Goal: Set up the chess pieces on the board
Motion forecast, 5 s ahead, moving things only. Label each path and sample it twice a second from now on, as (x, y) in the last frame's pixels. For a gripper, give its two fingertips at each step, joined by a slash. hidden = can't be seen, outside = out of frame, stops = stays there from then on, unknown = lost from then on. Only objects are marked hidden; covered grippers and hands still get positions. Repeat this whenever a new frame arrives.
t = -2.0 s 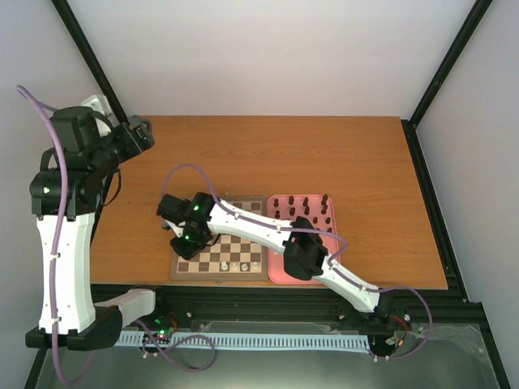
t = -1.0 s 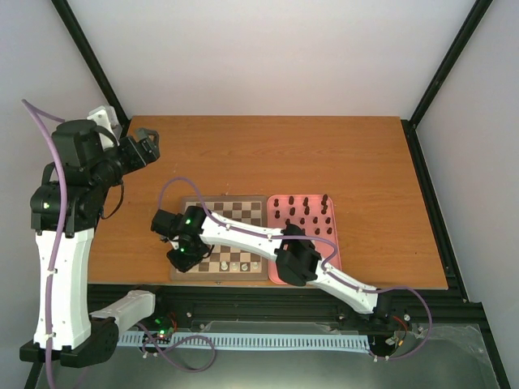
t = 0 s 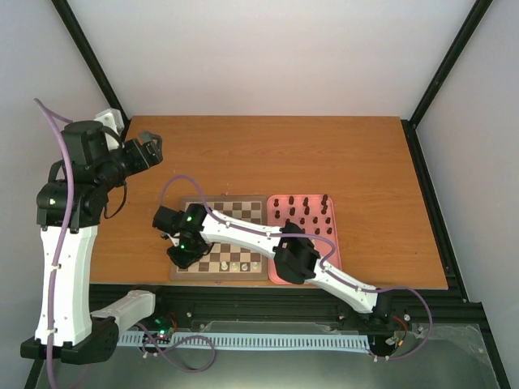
robot's right gripper: (183, 268)/(187, 265) (181, 269)/(188, 264) (177, 268)/(190, 259) (217, 226)/(232, 218) (282, 254)/(296, 248) (283, 263)/(296, 258) (284, 266)/(295, 261) (287, 266)/(292, 263) (284, 258)/(285, 258) (217, 236)/(217, 236) (199, 261)/(199, 261)

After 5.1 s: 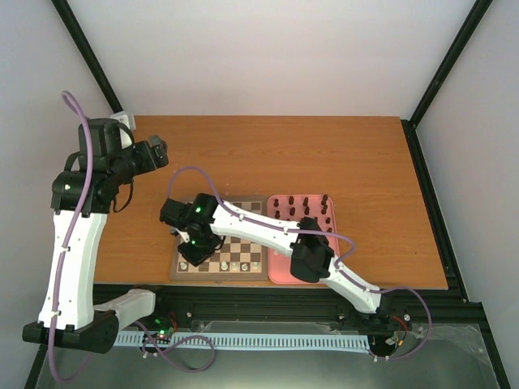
robot's right gripper: (198, 263)/(199, 263) (196, 268)/(197, 267) stops

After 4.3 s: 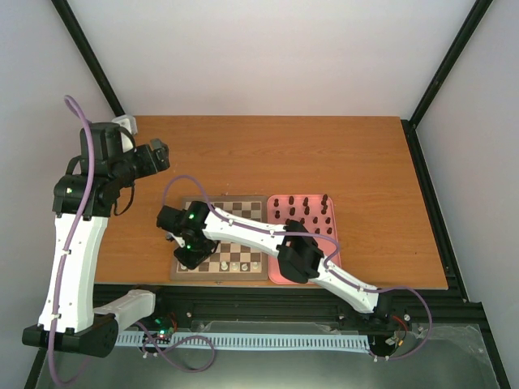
robot's right gripper: (192, 269)/(196, 265) (192, 269)/(197, 264) (194, 271)/(200, 266) (192, 271)/(198, 266) (192, 271)/(198, 265) (193, 267)/(205, 256) (232, 256)/(247, 243) (294, 257)/(308, 251) (294, 264)/(307, 259) (295, 263)/(307, 259) (299, 265)/(306, 262)

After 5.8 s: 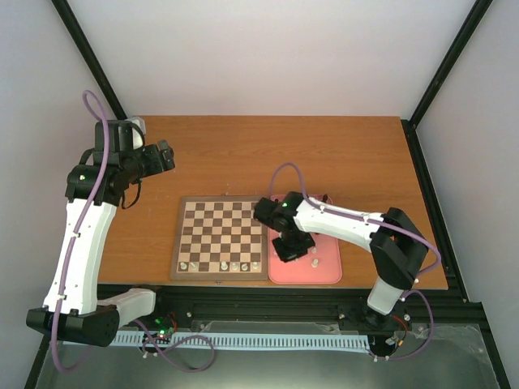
robot's right gripper: (295, 258)/(296, 258) (219, 247)/(220, 246) (208, 268)/(208, 268) (207, 270)/(207, 270) (205, 267)/(206, 267) (205, 266)/(207, 265) (203, 267)/(207, 265) (202, 269)/(206, 265) (203, 267)/(210, 260) (208, 251)/(221, 240) (289, 246)/(304, 240)

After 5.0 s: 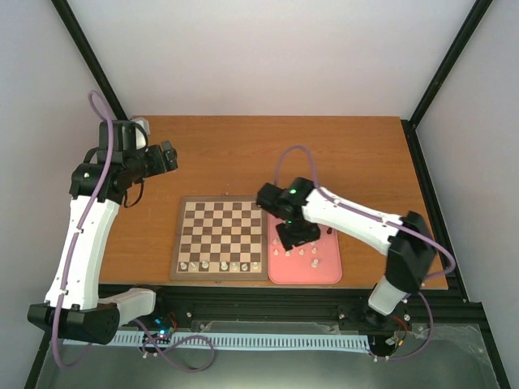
white chess queen: (315, 263) (315, 263) (282, 277) (299, 266) (325, 276) stops
robot's right gripper: (292, 246)/(307, 241) (306, 266)/(322, 262) (309, 267)/(322, 264) (304, 261)/(316, 259) (297, 258)/(308, 256) (309, 271)/(321, 270) (317, 277)/(333, 274) (313, 279)/(334, 276) (315, 281)/(337, 278) (316, 281)/(333, 279) (316, 277)/(329, 276)

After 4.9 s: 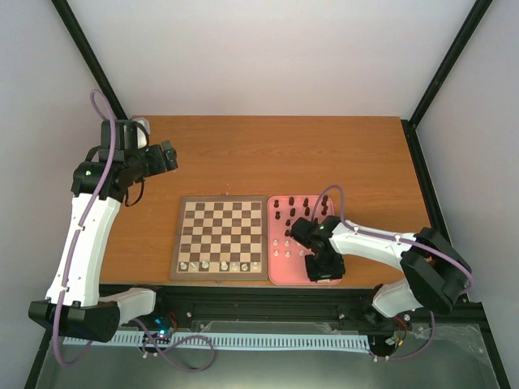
white chess queen: (324, 280) (309, 263) (289, 237) (267, 187) (241, 154) (238, 153) (235, 151) (233, 150) (232, 149) (230, 148) hidden
robot's left gripper: (145, 160)/(178, 152) (145, 160)/(178, 152) (164, 160)/(193, 154) (196, 166)/(216, 165) (213, 173)/(226, 178) (213, 160)/(227, 162) (219, 153)/(231, 154) (228, 153)/(236, 153) (229, 150)/(232, 151) (229, 148)/(230, 148) (227, 145)/(232, 145)
robot's right gripper: (317, 279)/(330, 278) (306, 265)/(319, 264) (285, 233)/(297, 234) (259, 180)/(271, 184) (234, 148)/(245, 153) (226, 146)/(236, 152) (224, 147)/(234, 153) (223, 147)/(232, 154) (223, 145)/(232, 152) stops

